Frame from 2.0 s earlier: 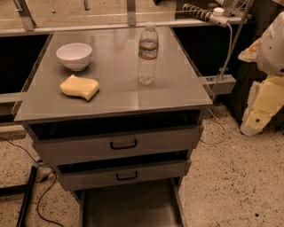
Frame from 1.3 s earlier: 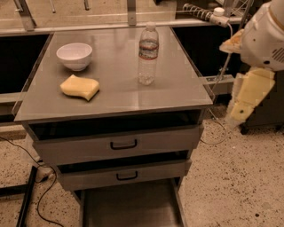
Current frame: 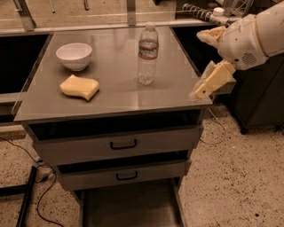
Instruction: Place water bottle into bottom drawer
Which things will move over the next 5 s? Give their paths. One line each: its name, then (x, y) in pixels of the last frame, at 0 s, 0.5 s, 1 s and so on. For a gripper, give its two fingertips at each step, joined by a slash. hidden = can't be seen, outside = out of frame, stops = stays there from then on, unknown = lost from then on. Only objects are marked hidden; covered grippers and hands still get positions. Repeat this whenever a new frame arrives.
clear plastic water bottle: (148, 55) (148, 55) (148, 55) (148, 55) (148, 55) (148, 55) (147, 55) (146, 55) (145, 55) (141, 55) (140, 55)
robot gripper with yellow fingers: (192, 97)/(199, 35) (190, 95)/(197, 34) (183, 87)/(192, 29) (174, 76)/(186, 23) (168, 71)/(183, 25) (156, 72)/(169, 33) (147, 73)/(159, 37) (141, 73)/(153, 38) (134, 73)/(146, 40) (133, 66)/(140, 46) (134, 64)/(139, 49)

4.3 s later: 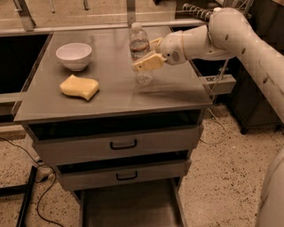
clear plastic water bottle: (141, 55) (140, 55) (140, 55) (139, 53) (147, 55) (158, 58) (174, 73) (185, 96) (184, 124) (180, 135) (177, 146)
robot gripper with yellow fingers: (133, 67)/(140, 46) (134, 64)/(140, 48) (134, 64)/(139, 49) (134, 63)/(139, 47) (142, 67)/(146, 49) (153, 72)/(156, 51) (168, 87)/(171, 65) (179, 110)/(182, 87) (178, 136)/(182, 115) (174, 146)/(178, 127) (170, 156)/(174, 138)

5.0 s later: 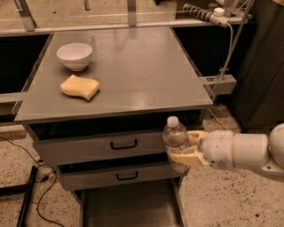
clear plastic water bottle: (177, 146) (174, 158) (171, 169) (169, 177) (167, 181) (164, 188) (162, 194) (161, 200) (159, 202) (157, 202) (153, 203)
robot gripper with yellow fingers: (170, 156)/(174, 138) (166, 167)/(172, 150) (163, 177)/(169, 161) (161, 184)/(168, 169) (159, 188)/(166, 173) (157, 195)/(163, 180) (155, 201)/(162, 186) (154, 206)/(160, 192) (153, 209)/(158, 195) (151, 210)/(156, 197) (147, 211)/(152, 197)

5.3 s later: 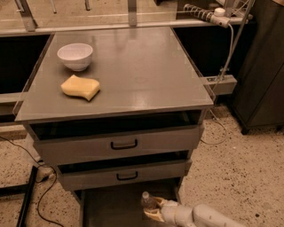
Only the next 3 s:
clear plastic water bottle: (149, 204) (145, 205) (143, 206) (142, 206) stops
robot gripper with yellow fingers: (144, 211)/(149, 198) (140, 212)/(146, 199) (138, 211)/(144, 198) (137, 211)/(143, 198) (136, 211)/(142, 198) (136, 212)/(142, 198) (137, 214)/(144, 197)

